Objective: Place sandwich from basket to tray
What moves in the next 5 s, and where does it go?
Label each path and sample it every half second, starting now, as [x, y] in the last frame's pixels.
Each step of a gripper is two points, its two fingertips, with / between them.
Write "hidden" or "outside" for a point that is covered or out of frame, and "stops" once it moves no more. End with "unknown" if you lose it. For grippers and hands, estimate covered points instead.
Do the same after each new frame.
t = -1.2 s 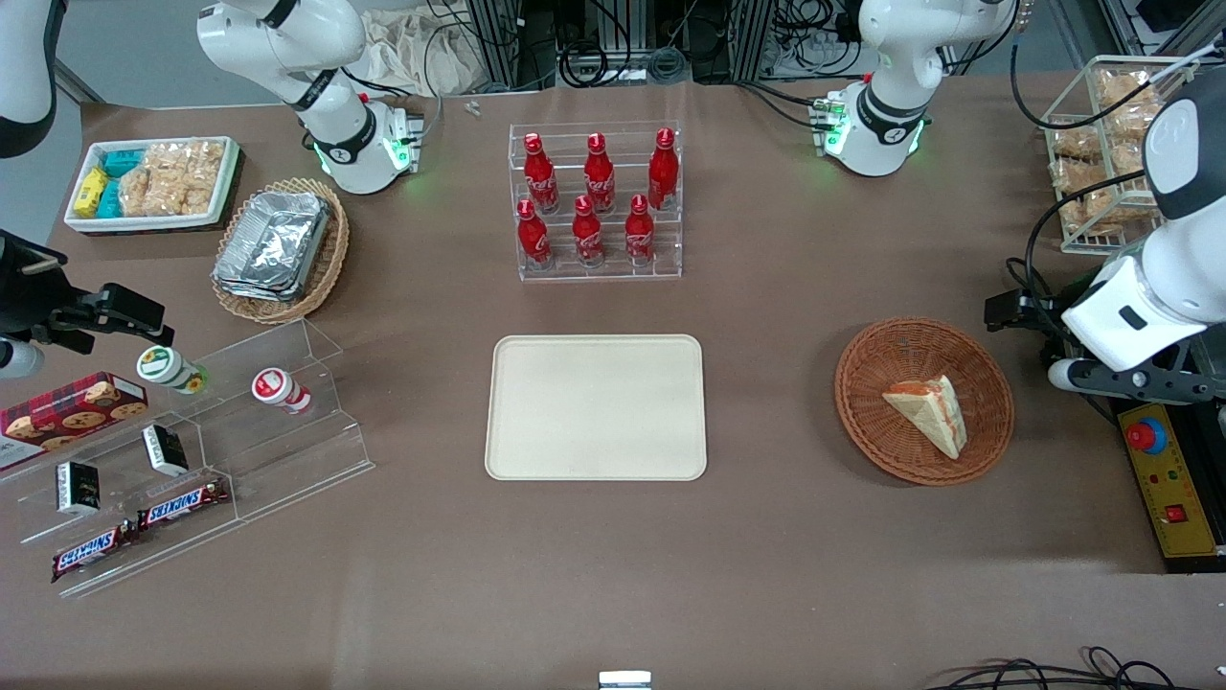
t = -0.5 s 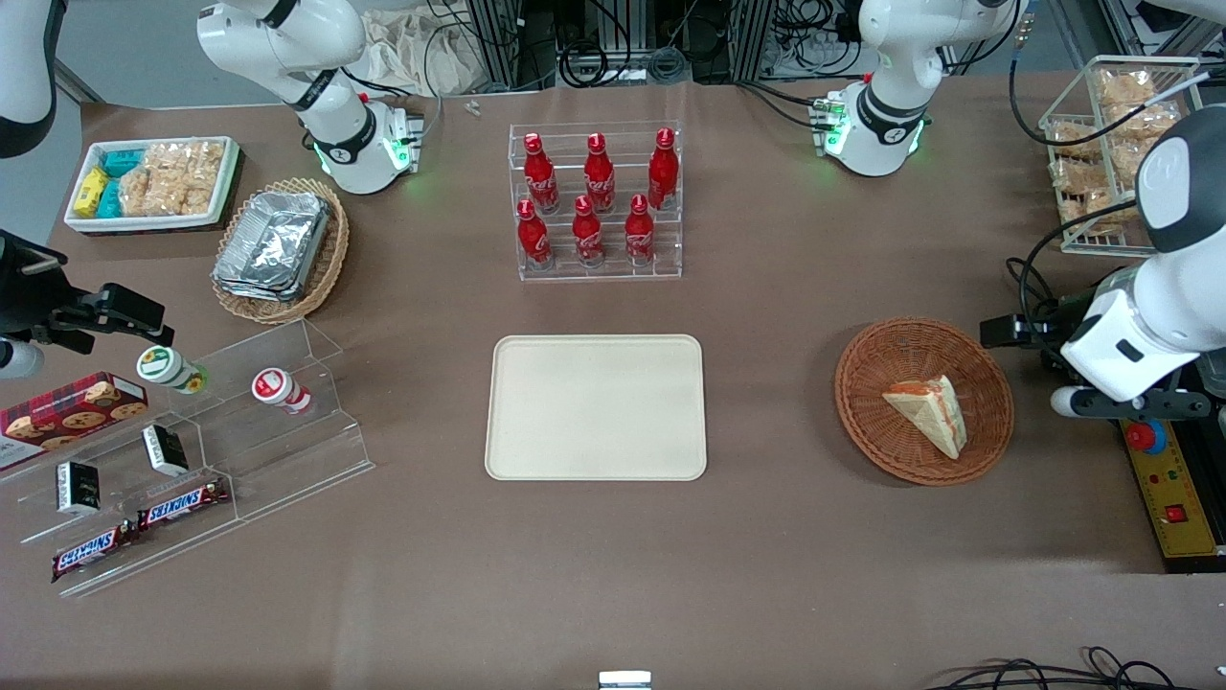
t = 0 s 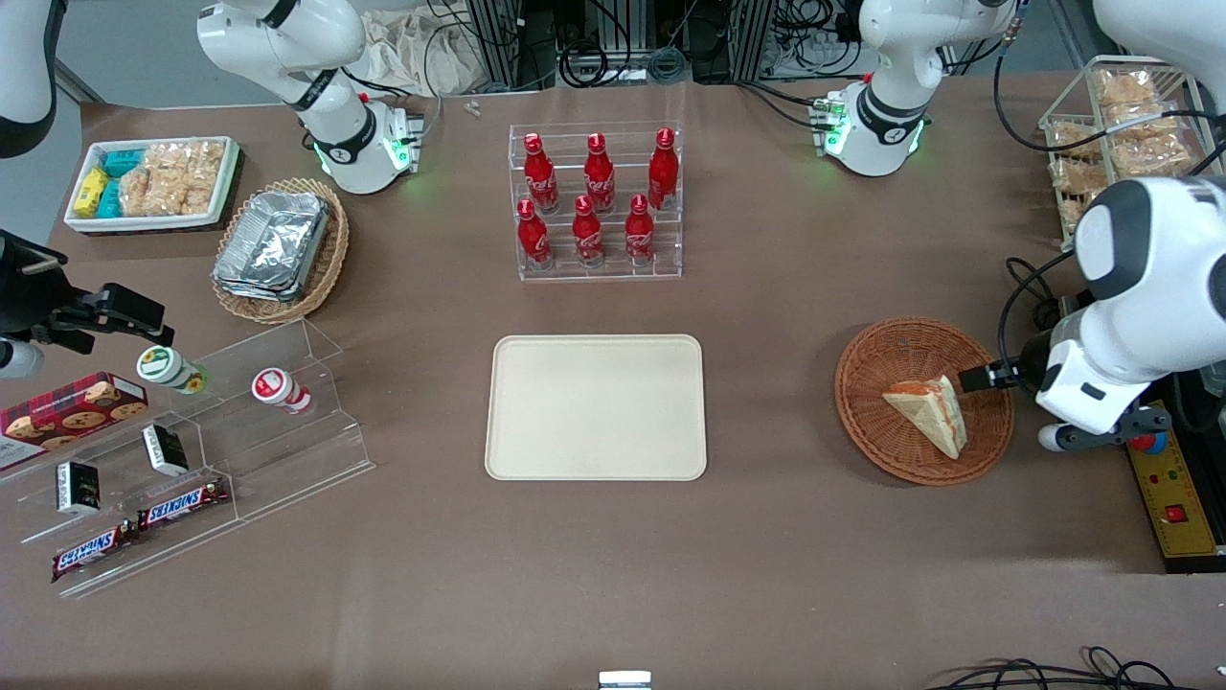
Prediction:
triangular sandwich: [929, 412] [929, 412] [929, 412] [929, 412] [929, 412] [931, 412] [946, 409] [881, 392] [817, 375] [715, 393] hidden
gripper: [968, 393]/[1029, 380] [938, 414]/[982, 385] [935, 410]/[974, 380] [929, 410]/[965, 379] [928, 420]/[958, 387] [928, 416]/[939, 403] [960, 407]/[968, 400] [988, 378]/[1001, 376] [836, 358]/[848, 357] [708, 380]/[719, 380] [674, 400]/[684, 399]

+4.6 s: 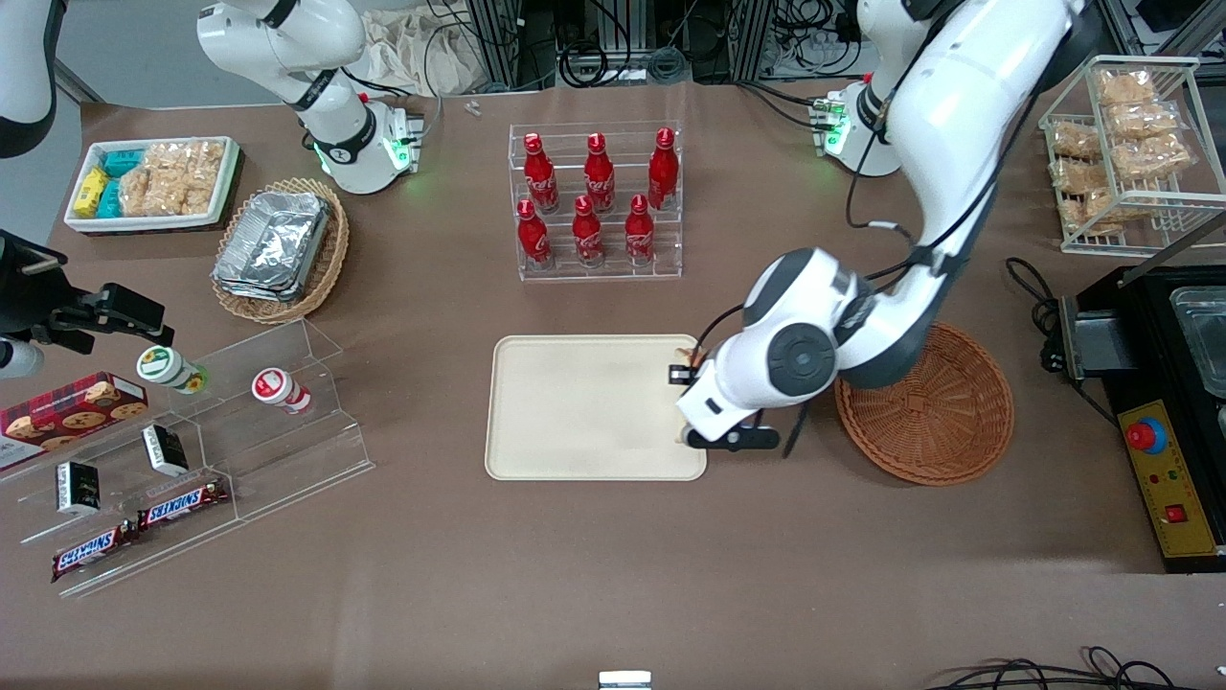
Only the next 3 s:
triangular sandwich: [693, 395] hidden hidden hidden [674, 416] stops
gripper: [692, 382]/[702, 382] [674, 402]/[683, 401] [666, 402]/[687, 400] [686, 418]/[742, 411] [800, 422]/[864, 411] [929, 384]/[1000, 382] [978, 362]/[1050, 368]

